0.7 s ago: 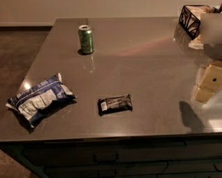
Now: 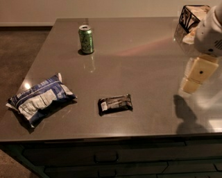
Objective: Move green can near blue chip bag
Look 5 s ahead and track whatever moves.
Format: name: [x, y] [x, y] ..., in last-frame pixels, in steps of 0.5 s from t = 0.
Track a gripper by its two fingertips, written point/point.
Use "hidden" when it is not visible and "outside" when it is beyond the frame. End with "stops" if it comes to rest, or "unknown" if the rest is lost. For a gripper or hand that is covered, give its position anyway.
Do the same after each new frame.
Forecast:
robot gripper: [183, 95]/[184, 41] [157, 81]/[167, 36] [131, 67]/[150, 31] [115, 59]/[136, 27] [103, 50]/[125, 24] [91, 48]/[113, 24] [85, 46]/[106, 25] [82, 45]/[101, 26] [83, 43]/[94, 30] [85, 42]/[89, 34] [86, 48]/[90, 39]

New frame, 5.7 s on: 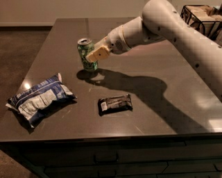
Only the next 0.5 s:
green soda can: [88, 55] [84, 63]
robot gripper: [88, 59]/[92, 49] [85, 68]/[89, 56]

